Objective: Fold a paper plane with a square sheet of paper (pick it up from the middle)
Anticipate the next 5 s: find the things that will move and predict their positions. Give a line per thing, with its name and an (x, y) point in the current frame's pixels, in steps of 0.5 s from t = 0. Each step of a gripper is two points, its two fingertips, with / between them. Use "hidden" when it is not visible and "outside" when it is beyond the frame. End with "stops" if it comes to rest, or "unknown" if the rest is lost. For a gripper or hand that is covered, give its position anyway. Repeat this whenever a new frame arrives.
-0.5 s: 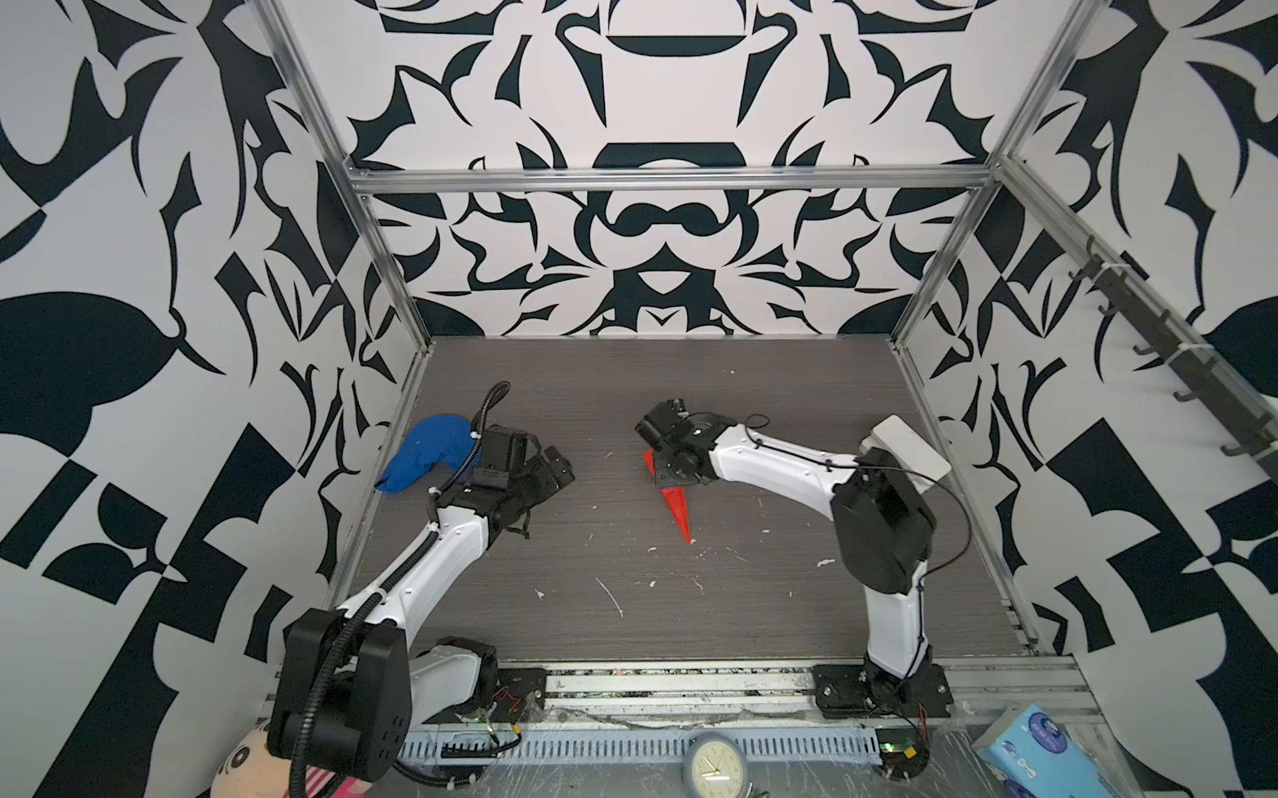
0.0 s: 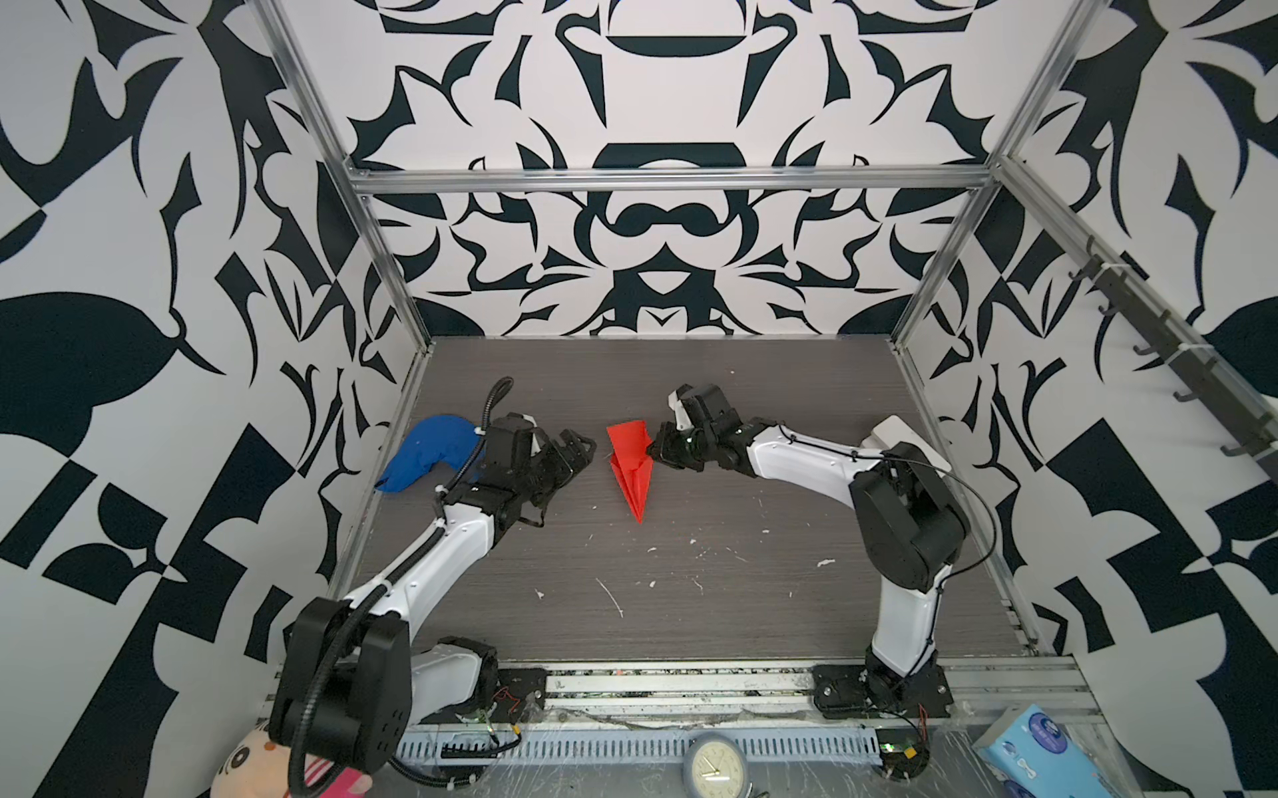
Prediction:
red paper plane: (633, 463) (641, 472) (649, 481) (651, 483) (651, 483) (651, 485) (652, 485) (653, 485) (652, 478) (649, 462) (647, 445)
robot's left gripper: (565, 475)/(595, 445) (632, 465)/(652, 449) (635, 476)/(660, 461) (630, 495)/(656, 481) (628, 494)/(658, 483) (633, 491)/(665, 478) (646, 493)/(664, 485) (648, 497)/(657, 493) (651, 498)/(654, 497) (638, 485)/(638, 485) (640, 441)/(640, 441)
robot's right gripper: (649, 451)/(649, 451) (664, 471)/(664, 471) (664, 471)/(664, 471) (664, 470)/(664, 470) (664, 471)/(664, 471) (665, 472)/(665, 472) (666, 473)/(666, 473) (666, 473)/(666, 473) (666, 473)/(666, 473) (697, 441)/(712, 449) (728, 441)/(744, 448)

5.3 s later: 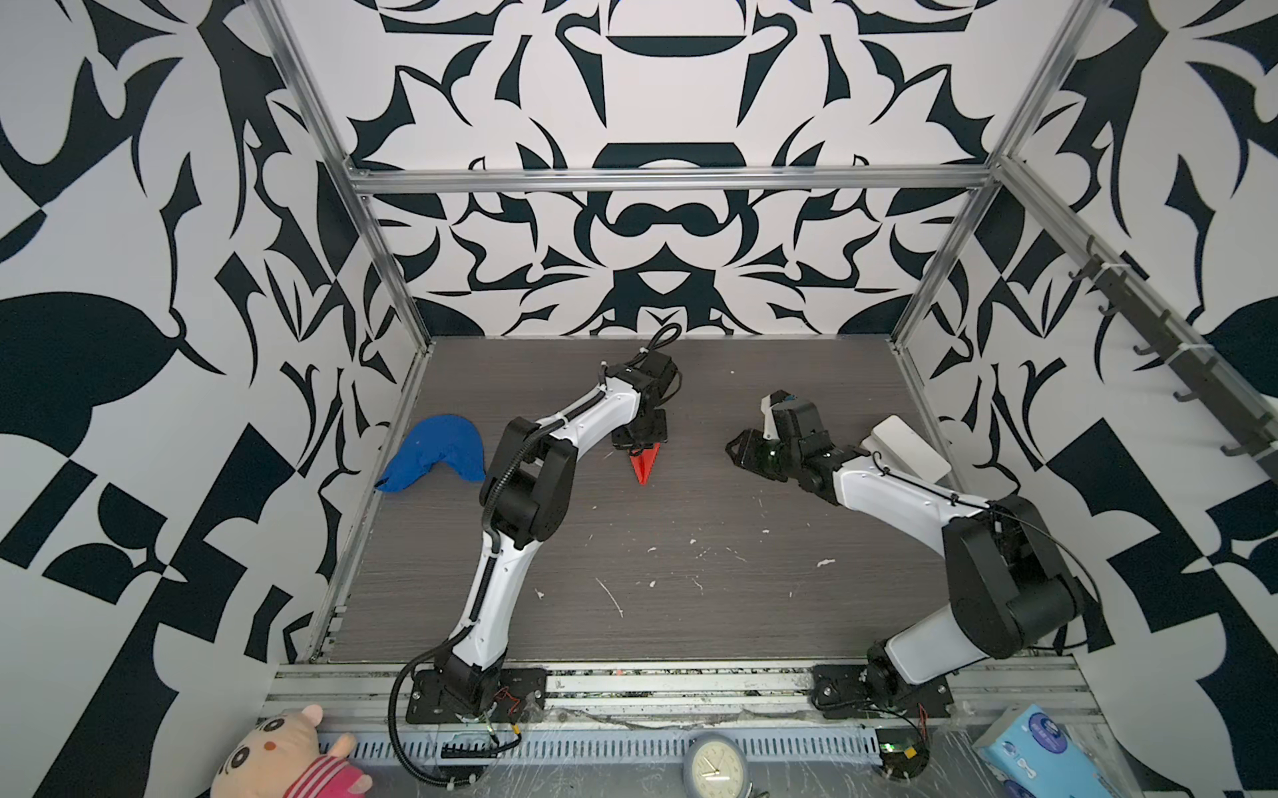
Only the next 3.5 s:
robot's left gripper: (642, 445)/(643, 445) (642, 450)/(648, 449) (638, 444)/(649, 443) (571, 396)/(614, 387) (440, 468)/(493, 443) (428, 494)/(481, 472) (460, 459)/(510, 449) (470, 464)/(517, 457)
robot's right gripper: (728, 447)/(742, 453) (727, 448)/(740, 454) (726, 447)/(742, 453) (757, 394)/(793, 399) (818, 441)/(860, 441) (821, 450)/(861, 451) (810, 458)/(847, 458) (804, 459)/(852, 459)

